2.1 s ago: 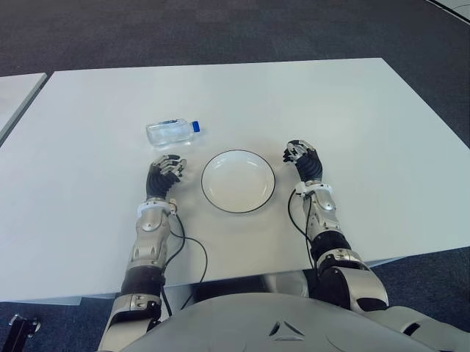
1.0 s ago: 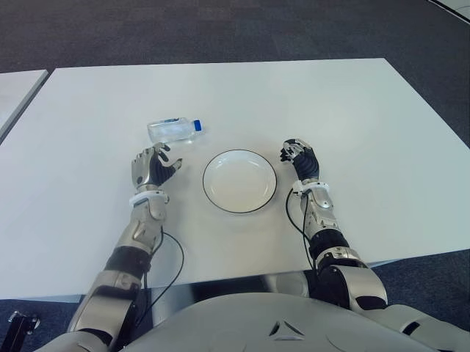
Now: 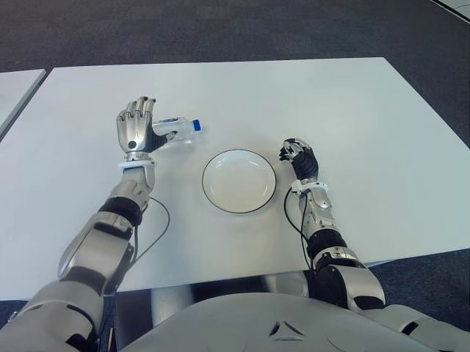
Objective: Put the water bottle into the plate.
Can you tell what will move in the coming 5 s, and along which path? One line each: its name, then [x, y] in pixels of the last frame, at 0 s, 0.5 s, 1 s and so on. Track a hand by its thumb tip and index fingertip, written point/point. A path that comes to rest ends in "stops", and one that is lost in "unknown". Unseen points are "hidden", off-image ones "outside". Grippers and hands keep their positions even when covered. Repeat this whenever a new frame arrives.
clear water bottle with blue cap: [173, 131] [173, 131] [173, 131] [170, 133] [163, 139] [153, 147] [148, 151] [145, 151] [141, 153] [140, 154] [136, 155]
left robot hand: [176, 132]/[154, 100] [186, 120]/[157, 82] [192, 127]/[169, 94] [194, 142]/[179, 114] [190, 148]/[176, 124] [185, 149]/[168, 131] [181, 150]/[163, 134] [177, 149]/[159, 136] [171, 150]/[153, 136] [171, 152]/[153, 136] [166, 158]/[154, 135]

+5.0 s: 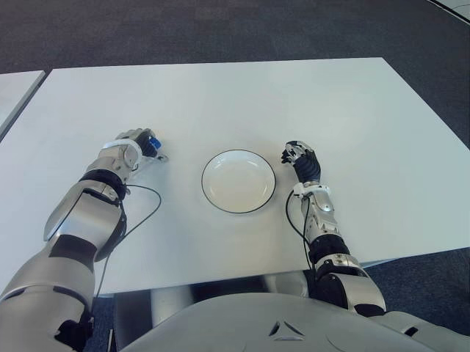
clear water bottle with blue cap: [136, 155] [131, 156] [127, 156] [124, 157] [124, 160] [118, 161] stops
left robot hand: [166, 158]/[154, 135] [157, 155]/[146, 131] [148, 153]/[138, 126] [136, 153]/[127, 130] [128, 154]/[118, 133] [124, 163]/[115, 143] [125, 169]/[115, 148] [134, 169]/[118, 147] [139, 168]/[120, 146] stops

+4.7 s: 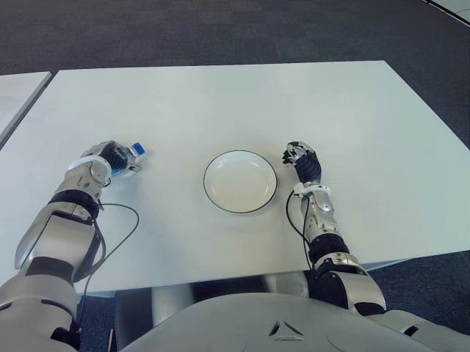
clear water bottle with blue cap: [116, 161] [116, 161] [115, 160] [126, 154] [150, 139] [174, 125] [203, 119] [231, 143] [237, 169] [236, 174] [234, 174]
left robot hand: [140, 169]/[120, 145] [139, 168]/[120, 145] [139, 166]/[119, 144] [148, 159]/[130, 139] [173, 147]/[157, 121] [197, 135]/[185, 104] [224, 134]/[217, 98] [246, 162]/[246, 126] [245, 190]/[252, 156] [241, 197]/[252, 164] [238, 196]/[250, 163]

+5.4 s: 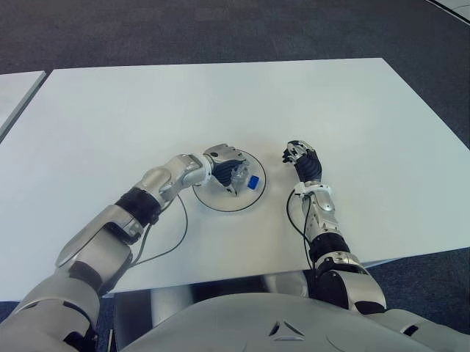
clear water bottle with blue cap: [231, 172] [226, 170] [222, 166] stops
white plate with dark rim: [229, 180] [226, 180] [221, 178] stops
left robot hand: [236, 194]/[246, 160] [231, 192]/[247, 158] [227, 184]/[238, 147] [224, 170]/[221, 137] [220, 158]/[207, 139] [200, 156]/[187, 142] [180, 163]/[167, 158] [165, 169]/[155, 170] [159, 171]/[152, 173] [160, 167]/[154, 170] [162, 161]/[156, 163]

